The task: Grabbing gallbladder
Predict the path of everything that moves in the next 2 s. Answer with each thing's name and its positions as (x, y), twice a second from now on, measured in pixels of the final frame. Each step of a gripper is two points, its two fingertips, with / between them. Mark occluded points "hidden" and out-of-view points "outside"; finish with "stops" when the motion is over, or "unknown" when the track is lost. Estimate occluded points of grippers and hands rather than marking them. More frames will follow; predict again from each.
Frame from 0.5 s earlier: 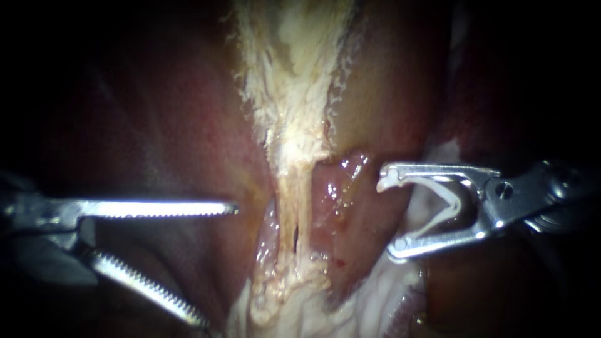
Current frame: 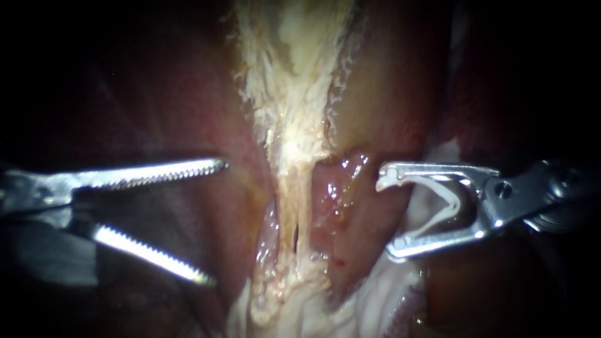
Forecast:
left gripper: (228, 165)/(214, 283) (265, 137)/(278, 226) (269, 107)/(295, 185) (276, 105)/(296, 144) (269, 116)/(275, 125)

